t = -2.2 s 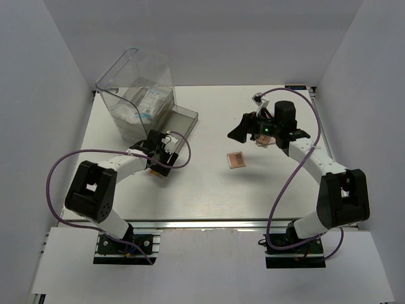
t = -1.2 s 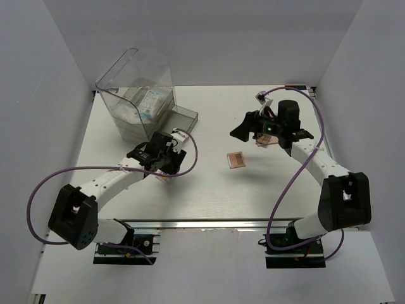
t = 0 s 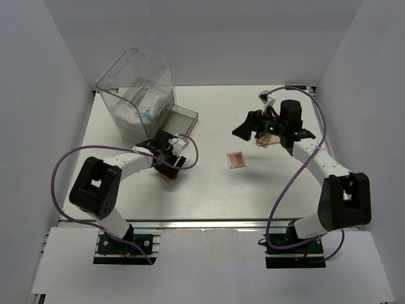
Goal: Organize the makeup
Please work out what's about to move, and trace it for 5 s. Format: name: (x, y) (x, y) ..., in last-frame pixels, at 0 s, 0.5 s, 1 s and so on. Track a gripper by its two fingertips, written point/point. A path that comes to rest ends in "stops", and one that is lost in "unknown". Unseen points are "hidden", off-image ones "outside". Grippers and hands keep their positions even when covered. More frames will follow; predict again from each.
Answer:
multicolor eyeshadow palette: (166, 175) hidden (175, 136) stops
square peach-brown palette: (236, 160) (236, 160) (236, 160) (236, 160) (236, 159) (235, 158) (232, 160) (227, 163) (227, 162) (218, 147) (204, 126)
robot's left gripper: (163, 168)/(175, 177) (170, 139)/(184, 147) (164, 128)/(180, 137) (160, 123)/(177, 131) (150, 121)/(171, 123) (140, 137)/(162, 136) (136, 140)/(158, 137) (135, 146)/(156, 141) (139, 148)/(160, 144) (138, 151)/(159, 146) (138, 151)/(159, 147)
robot's right gripper: (233, 131)/(244, 127) (238, 131)/(250, 125) (242, 142)/(256, 134) (231, 161)/(245, 153) (228, 164)/(243, 158) (228, 160)/(241, 156) (214, 137)/(216, 136) (204, 150)/(215, 139) (220, 164)/(233, 153) (220, 165)/(232, 156) (216, 159)/(226, 150)

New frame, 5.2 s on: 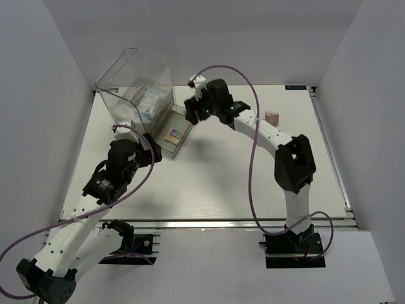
square peach-brown palette: (197, 115) (186, 122) (182, 123) stops
long brown eyeshadow palette: hidden (265, 134) (265, 134) (265, 134) (265, 134) (260, 134) (226, 129) (186, 133) (166, 137) stops
robot's left gripper: (138, 151)/(159, 146) (139, 150)/(159, 146) (142, 148)/(162, 144) (148, 149)/(167, 146) (153, 149)/(172, 145) (153, 151)/(171, 147) (148, 149)/(167, 145) (140, 149)/(159, 143) (137, 150)/(156, 143) (144, 147)/(163, 141) (151, 149)/(169, 145)
robot's right gripper: (186, 118)/(197, 110) (174, 124)/(184, 116) (194, 118)/(201, 111) (261, 124)/(279, 123) (260, 130)/(277, 132) (259, 130)/(270, 131) (215, 127)/(225, 125) (171, 120)/(181, 121) (167, 125)/(180, 124) (231, 108)/(239, 102) (267, 139)/(281, 131)

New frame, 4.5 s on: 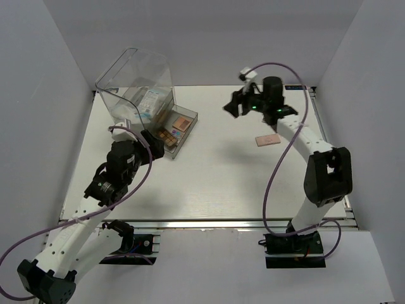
pink rectangular makeup case: (268, 140) (268, 140) (268, 140) (268, 140) (268, 140) (261, 142) (210, 144) hidden hidden (173, 123) (173, 123)
robot's left gripper: (143, 147)/(162, 141) (151, 149)/(169, 144) (152, 152)/(170, 148) (153, 153)/(171, 149) (153, 154)/(171, 149) (154, 155)/(171, 150) (147, 148)/(165, 143) (140, 149)/(158, 143) (139, 151)/(157, 145) (140, 149)/(157, 143) (146, 149)/(164, 144)
robot's right gripper: (224, 108)/(232, 101) (266, 138)/(280, 130) (265, 151)/(277, 142) (266, 140)/(265, 124) (266, 151)/(262, 137) (265, 146)/(264, 139) (210, 149)/(210, 140) (171, 125)/(171, 115) (173, 130)/(170, 115) (200, 99)/(207, 90) (273, 113)/(290, 111)

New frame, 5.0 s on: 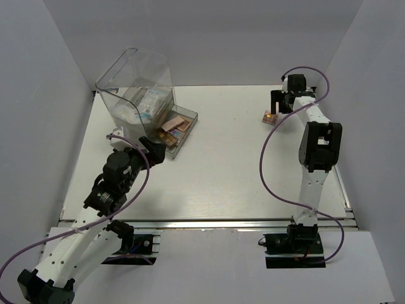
pink rectangular makeup case: (173, 123) (173, 123) (173, 123) (173, 123) (173, 123) (173, 123) (173, 123) (173, 123) (173, 123) (170, 119) (167, 116)
small glitter eyeshadow palette: (271, 118) (271, 118) (270, 118) (267, 118) (246, 126) (191, 120) (179, 128) (178, 130) hidden hidden hidden
clear organizer drawer: (175, 130) (175, 130) (175, 130) (175, 130) (175, 130) (175, 130) (175, 130) (175, 130) (175, 130) (170, 128) (165, 125)
robot's left gripper: (147, 149)/(164, 144) (151, 150)/(168, 145) (151, 150)/(169, 145) (150, 150)/(168, 145) (148, 148)/(166, 143) (138, 143)/(157, 137) (135, 145)/(154, 139) (161, 142)/(162, 142) (190, 146)/(190, 146) (176, 141)/(189, 144) (176, 138)/(176, 138)
robot's right gripper: (273, 113)/(290, 112) (261, 112)/(277, 114) (263, 116)/(279, 118) (260, 118)/(273, 119) (242, 125)/(254, 124) (181, 124)/(191, 116) (171, 132)/(182, 121) (195, 114)/(195, 114) (240, 122)/(240, 122) (245, 128)/(245, 128) (246, 129)/(246, 129)

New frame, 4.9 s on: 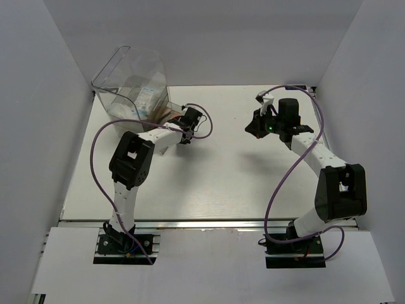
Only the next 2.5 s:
clear organizer drawer: (165, 125) (164, 125) (152, 119) (145, 117) stops
robot's left gripper: (176, 139)/(177, 139) (182, 129)/(185, 130) (170, 119)/(181, 120) (161, 120)/(175, 121) (172, 125)/(190, 127) (172, 134)/(190, 136)
robot's right gripper: (246, 129)/(246, 129) (246, 129)/(246, 129) (248, 128)/(248, 128) (248, 128)/(248, 128) (246, 134)/(260, 124) (255, 129)/(273, 122)

